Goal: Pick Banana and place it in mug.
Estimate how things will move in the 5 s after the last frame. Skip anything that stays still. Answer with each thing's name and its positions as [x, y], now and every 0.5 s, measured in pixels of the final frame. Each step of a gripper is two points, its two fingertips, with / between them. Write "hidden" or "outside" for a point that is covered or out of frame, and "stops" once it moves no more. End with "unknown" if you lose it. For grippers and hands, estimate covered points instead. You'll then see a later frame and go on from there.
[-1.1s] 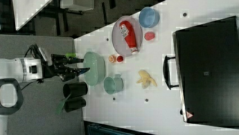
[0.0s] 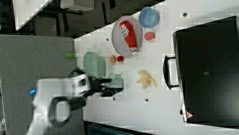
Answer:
peeled yellow toy banana: [146, 79] [146, 79] [146, 79] [147, 79] [144, 80] [135, 82] [115, 85] [95, 89] [92, 87] [96, 84] [104, 82]
black robot gripper: [111, 80]/[123, 89] [130, 81]/[136, 85] [145, 81]/[148, 82] [150, 82]/[154, 83] [146, 83]/[149, 84] [136, 85]/[139, 86] [116, 89]/[119, 91] [96, 94]/[99, 95] [93, 91]/[96, 93] [96, 88]/[99, 90] [99, 83]/[103, 87]

